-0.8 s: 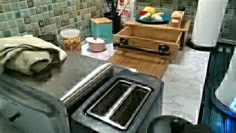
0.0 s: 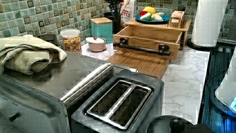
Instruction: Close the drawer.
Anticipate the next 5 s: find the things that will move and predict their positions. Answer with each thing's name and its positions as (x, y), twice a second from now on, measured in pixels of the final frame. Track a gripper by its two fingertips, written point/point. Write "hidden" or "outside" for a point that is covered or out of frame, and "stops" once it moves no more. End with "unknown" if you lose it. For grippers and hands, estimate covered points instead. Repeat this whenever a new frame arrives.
wooden drawer with black handle: (149, 42) (149, 42) (149, 42) (149, 42) (149, 42) (149, 42) (149, 41) (149, 40) (151, 38) (156, 33) (157, 32)
black robot gripper: (117, 22)/(116, 21) (122, 32)/(122, 31) (124, 41)/(124, 39) (122, 47)/(123, 45) (124, 53)/(124, 51) (129, 53)/(130, 52) (133, 52)/(133, 50) (134, 51)/(134, 49) (136, 48)/(136, 47) (144, 41)/(144, 39) (145, 40)/(145, 39)

